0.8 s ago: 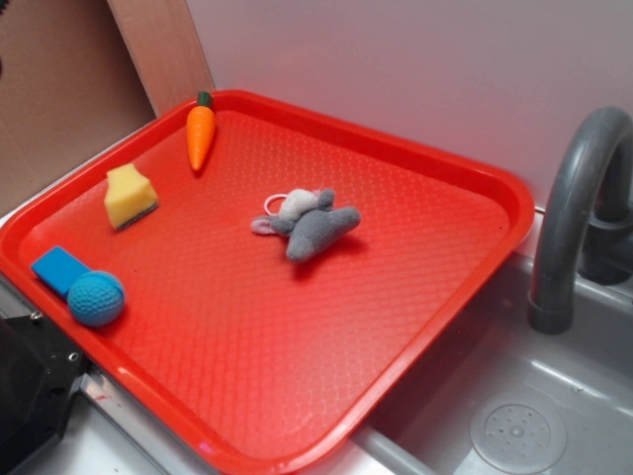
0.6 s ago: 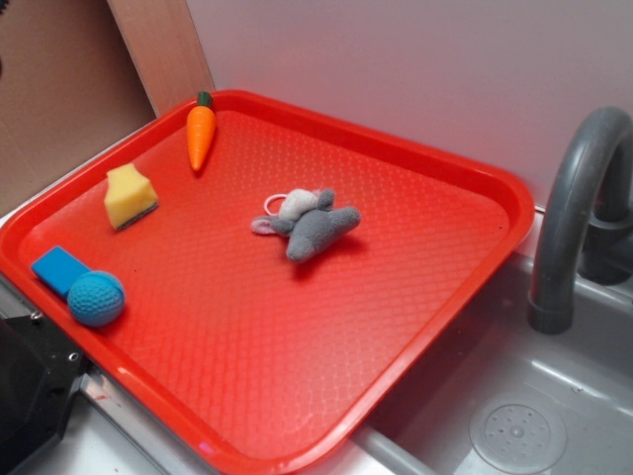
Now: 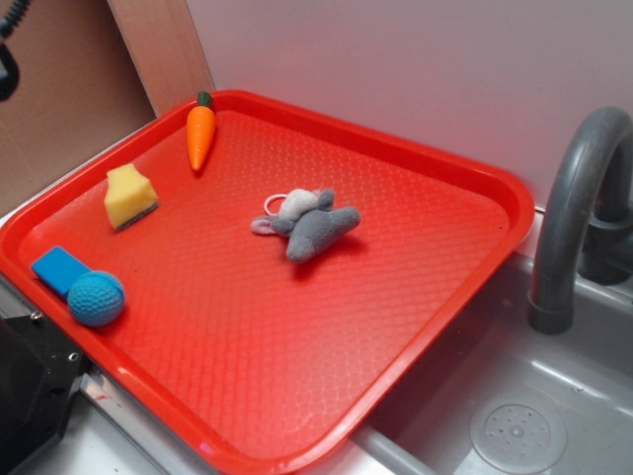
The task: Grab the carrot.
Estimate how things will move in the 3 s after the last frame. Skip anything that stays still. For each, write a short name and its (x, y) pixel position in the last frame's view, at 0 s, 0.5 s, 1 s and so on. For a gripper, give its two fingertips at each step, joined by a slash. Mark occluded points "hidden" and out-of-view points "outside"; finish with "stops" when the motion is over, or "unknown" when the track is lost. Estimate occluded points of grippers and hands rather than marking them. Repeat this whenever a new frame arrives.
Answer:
orange toy carrot: (201, 131) (201, 131) (201, 131) (201, 131) (201, 131) (200, 125) (195, 99)
robot's right gripper: outside outside/(57, 76) (65, 83)/(150, 53) (155, 100)/(222, 72) (174, 126)/(234, 113) (179, 142)/(224, 135) (180, 141)/(222, 136)

